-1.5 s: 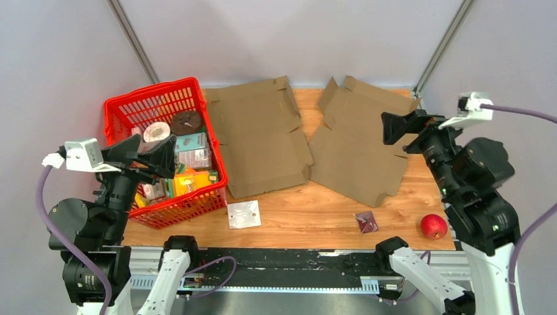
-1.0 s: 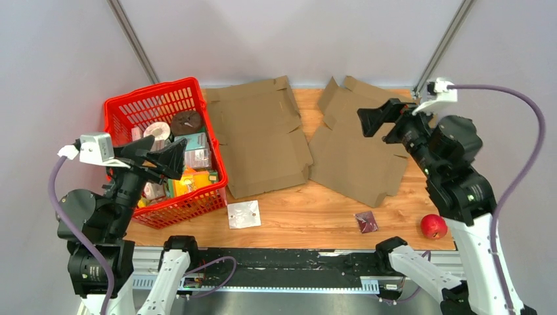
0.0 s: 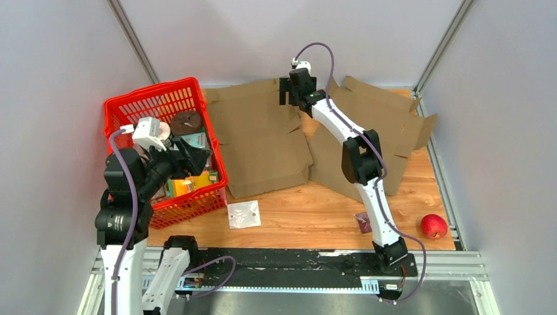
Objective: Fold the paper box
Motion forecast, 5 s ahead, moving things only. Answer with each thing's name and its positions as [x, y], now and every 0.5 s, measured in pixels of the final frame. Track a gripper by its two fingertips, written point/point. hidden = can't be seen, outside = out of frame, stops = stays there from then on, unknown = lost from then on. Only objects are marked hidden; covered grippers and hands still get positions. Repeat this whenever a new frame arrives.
brown cardboard box blank: [257, 137] [258, 138] [259, 139] [268, 141] [304, 164] [307, 178] [306, 182] [306, 185] [306, 187] [306, 190] [307, 193]
robot's left gripper: [190, 151]/[210, 149] [200, 146]/[220, 146] [206, 146]/[225, 147] [203, 149]/[222, 149] [234, 114]/[251, 112] [256, 122]/[275, 127] [248, 139]/[264, 142] [260, 138]/[260, 138] [270, 124]/[270, 124] [272, 124]/[272, 124] [272, 130]/[272, 130]
robot's right gripper: [286, 97]/[307, 97] [289, 102]/[305, 99] [294, 99]/[295, 99] [305, 82]/[305, 82] [355, 116]/[355, 116] [356, 129]/[357, 129] [357, 132]/[357, 132] [357, 135]/[358, 135] [332, 119]/[353, 113] [311, 120]/[320, 113] [313, 123]/[319, 117]

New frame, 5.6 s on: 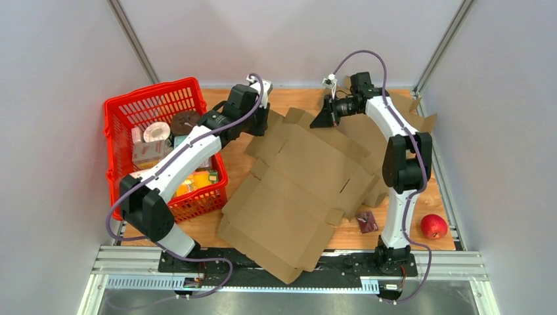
brown cardboard box blank: [298, 191] [297, 180] stops
robot's left gripper: [262, 125]/[266, 126] [270, 104]/[272, 104] [279, 76]/[282, 77] [294, 102]/[294, 102] [305, 103]/[307, 104] [311, 110]/[312, 111] [278, 140]/[284, 143] [271, 146]/[281, 152] [260, 141]/[275, 151] [253, 143]/[268, 152] [254, 144]/[268, 153]
robot's right gripper: [312, 125]/[312, 125] [312, 114]/[313, 114] [311, 113]/[311, 113] [311, 113]/[311, 113] [310, 114]/[310, 114] [312, 114]/[312, 114] [312, 113]/[312, 113] [314, 113]/[314, 113] stops

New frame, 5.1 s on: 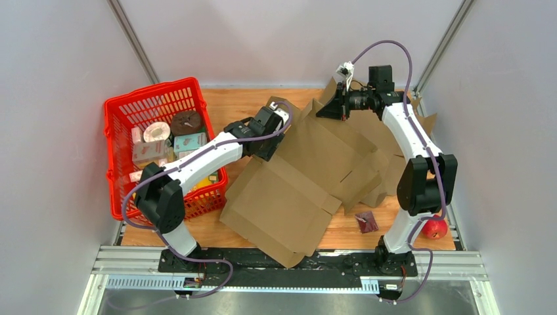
brown cardboard box blank: [300, 179] [303, 180] [310, 181] [315, 180] [314, 181] [312, 183] [310, 184] [309, 184] [306, 186] stops
robot's left gripper: [255, 146]/[267, 153] [269, 153]/[274, 156] [277, 160]/[284, 165] [280, 168]/[291, 173] [279, 166]/[289, 171] [285, 167]/[291, 169] [274, 144]/[288, 150] [280, 109]/[296, 115] [281, 119]/[281, 119] [271, 128]/[271, 128] [272, 127]/[272, 127]
robot's right gripper: [318, 113]/[318, 113] [318, 113]/[318, 113] [317, 113]/[317, 113] [317, 116]/[317, 116] [316, 116]/[316, 116] [315, 117]/[315, 117] [305, 118]/[305, 118] [302, 119]/[302, 119] [300, 119]/[309, 112] [327, 102]/[348, 117] [317, 110]/[320, 132]

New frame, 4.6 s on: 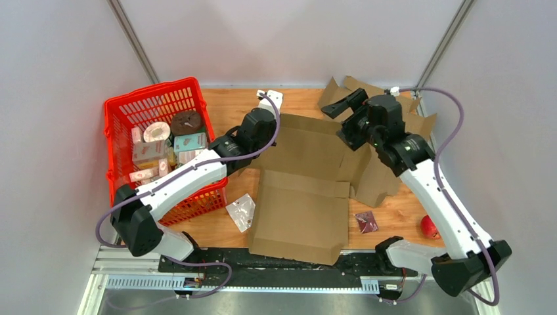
brown cardboard box blank: [304, 184] [304, 182] [311, 181] [313, 162] [323, 157] [330, 154] [336, 153] [338, 153] [339, 153] [343, 153] [344, 153]
robot's left gripper: [271, 126]/[271, 126] [272, 128]/[272, 128] [269, 126]/[275, 127] [266, 121]/[275, 123] [244, 117]/[253, 118] [248, 132]/[254, 133] [271, 137]/[278, 140] [265, 142]/[277, 147] [277, 135]/[288, 140] [288, 138]/[298, 143] [287, 139]/[297, 146]
robot's right gripper: [324, 108]/[337, 130] [314, 115]/[316, 131] [311, 119]/[311, 120] [306, 109]/[306, 109] [316, 108]/[316, 109] [321, 107]/[321, 108] [323, 111]/[323, 112] stops

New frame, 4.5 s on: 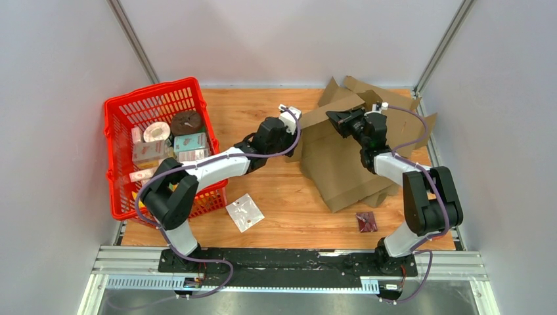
brown cardboard box blank: [344, 153] [344, 154] [345, 154] [342, 155] [338, 156] [335, 156] [333, 156] [332, 157] stops
robot's left gripper: [288, 138]/[298, 144] [287, 139]/[297, 145] [293, 138]/[300, 142] [291, 133]/[297, 134] [285, 132]/[292, 133] [284, 129]/[284, 129] [282, 134]/[282, 134] stops
robot's right gripper: [327, 112]/[328, 112] [327, 112]/[327, 112] [326, 112]/[326, 113] [327, 113]/[327, 114] [325, 115]/[325, 115] [323, 118]/[323, 119] [322, 120]/[322, 123] [324, 107]/[340, 116] [341, 103]/[364, 109] [342, 110]/[355, 116] [349, 110]/[355, 117]

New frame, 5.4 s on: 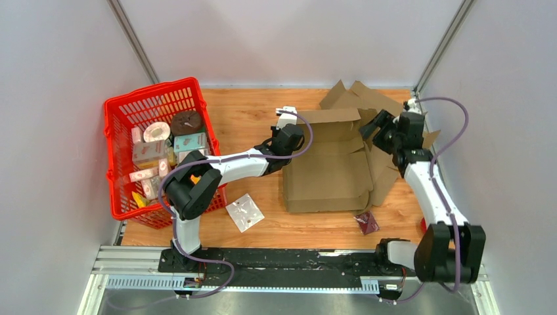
robot's right gripper: [361, 129]/[375, 138] [361, 152]/[361, 152] [366, 144]/[366, 144] [351, 142]/[351, 142] [353, 143]/[359, 148] [360, 159]/[364, 163] [365, 155]/[374, 162] [359, 146]/[371, 152] [356, 141]/[369, 145] [354, 141]/[361, 142] [362, 141]/[362, 141]

